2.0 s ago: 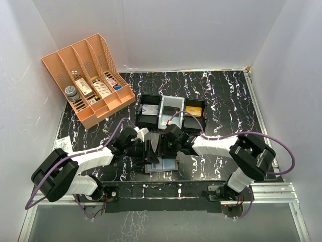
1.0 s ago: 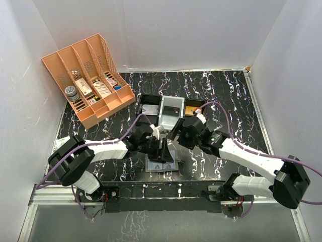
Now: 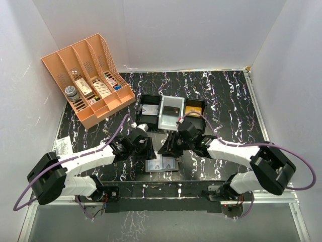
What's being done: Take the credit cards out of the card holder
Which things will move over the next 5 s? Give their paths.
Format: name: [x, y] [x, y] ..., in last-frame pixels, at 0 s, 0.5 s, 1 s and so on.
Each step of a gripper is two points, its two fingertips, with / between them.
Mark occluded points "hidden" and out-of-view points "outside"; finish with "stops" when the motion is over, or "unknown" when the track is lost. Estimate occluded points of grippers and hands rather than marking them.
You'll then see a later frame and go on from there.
robot's left gripper: [149, 157]/[155, 157] [147, 158]/[154, 157] [150, 160]/[155, 160] [149, 160]/[153, 160] [149, 160]/[153, 160] [149, 160]/[153, 160] [147, 159]/[151, 160] [158, 154]/[166, 154] [155, 161]/[159, 161] stops
robot's right gripper: [158, 152]/[162, 154] [159, 159]/[163, 161] [159, 159]/[162, 161] [160, 161]/[161, 161] [161, 160]/[162, 161] [163, 160]/[164, 160] [166, 160]/[166, 161] [165, 160]/[166, 161] [165, 160]/[166, 161] [165, 160]/[166, 160] [162, 158]/[164, 159]

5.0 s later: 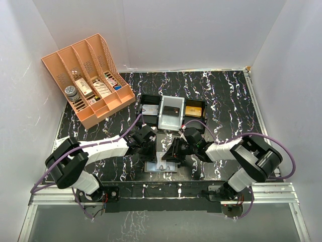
grey card holder with clear sleeves: [161, 162] [161, 162] [161, 162] [161, 162] [156, 161] [153, 161] stops
silver credit card: [168, 162] [168, 162] [167, 161] [165, 161] [162, 161] [160, 160] [159, 160] [162, 155] [162, 157] [163, 154] [165, 148]
robot's left gripper: [154, 161]/[156, 161] [154, 161]/[156, 161] [155, 161]/[157, 161] [155, 161]/[156, 161] [149, 160]/[150, 160] [143, 157]/[149, 157] [149, 162]/[153, 161] [144, 159]/[153, 158] [150, 160]/[157, 156] [155, 162]/[160, 158] [149, 159]/[157, 154]

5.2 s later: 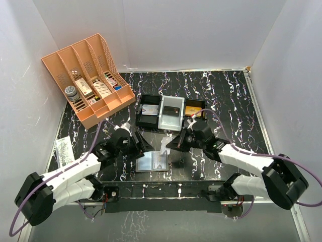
silver credit card: [166, 146] [159, 124] [151, 102] [150, 104] [149, 107] hidden hidden hidden hidden hidden [151, 106]
robot's left gripper: [143, 154]/[153, 148] [115, 134]/[132, 127] [96, 129]/[112, 121] [95, 131]/[112, 124] [97, 130]/[113, 124] [97, 131]/[114, 124] [95, 131]/[112, 124] [97, 135]/[113, 128] [98, 134]/[114, 127] [98, 134]/[114, 127] [104, 131]/[119, 125]
robot's right gripper: [166, 145]/[167, 146] [162, 109]/[163, 109] [153, 103]/[154, 102] [149, 106]/[150, 105] [152, 103]/[152, 102] [152, 104]/[153, 103] [153, 104]/[153, 103] [153, 107]/[153, 106] [153, 111]/[153, 106] [148, 106]/[151, 99] [151, 104]/[168, 95]

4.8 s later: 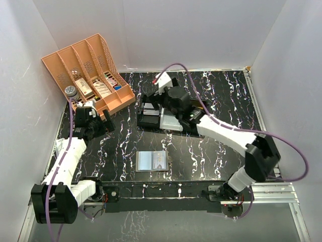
robot's left gripper: [99, 133]/[115, 126] [119, 132]/[130, 127] [139, 146]/[149, 143] [143, 151]/[154, 148] [147, 147]/[155, 146] [145, 149]/[155, 147] [145, 147]/[156, 145] [144, 152]/[156, 149] [147, 149]/[158, 146] [150, 156]/[158, 152] [147, 161]/[154, 157]
robot's right gripper: [152, 96]/[167, 86] [158, 131]/[170, 129] [160, 148]/[166, 150] [161, 151]/[166, 152] [158, 153]/[162, 154] [157, 157]/[162, 158] [161, 157]/[166, 158] [164, 157]/[167, 157] [161, 151]/[164, 152] [162, 156]/[163, 157] [160, 157]/[162, 157]

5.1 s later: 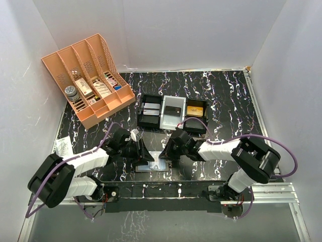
white patterned credit card: [155, 161] [155, 161] [154, 161] [154, 161] [154, 161] [154, 160] [153, 159] [151, 159] [147, 160] [144, 159] [141, 154]
robot's left gripper: [148, 163]/[154, 160] [152, 162]/[153, 161] [150, 161]/[151, 161] [150, 161]/[151, 161] [150, 161]/[150, 161] [150, 160]/[151, 160] [151, 158]/[154, 157] [149, 159]/[150, 158] [147, 160]/[147, 159] [144, 159]/[145, 158] [140, 154]/[141, 153]
robot's right gripper: [160, 157]/[162, 157] [160, 157]/[162, 158] [160, 157]/[162, 158] [158, 156]/[161, 157] [158, 156]/[163, 157] [156, 157]/[158, 158] [156, 159]/[159, 159] [159, 158]/[161, 159] [148, 152]/[151, 153] [149, 158]/[152, 160] [149, 153]/[155, 156]

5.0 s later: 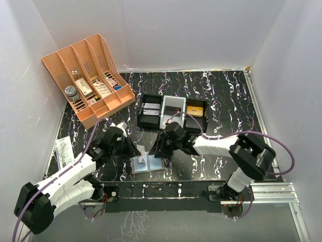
white patterned credit card: [141, 154] [141, 150] [147, 143] [150, 138] [149, 138] [150, 138] [150, 138] stops
robot's left gripper: [140, 154]/[141, 153] [140, 150]/[141, 149] [146, 142]/[146, 142] [148, 139]/[148, 138] stops
robot's right gripper: [149, 154]/[155, 156] [154, 134]/[165, 140] [169, 126]/[180, 131] [163, 134]/[170, 135] [157, 134]/[160, 134] [153, 140]/[154, 140] [151, 139]/[152, 140] [151, 139]/[151, 139] [149, 138]/[150, 138] [150, 138]/[150, 138] [151, 140]/[151, 140]

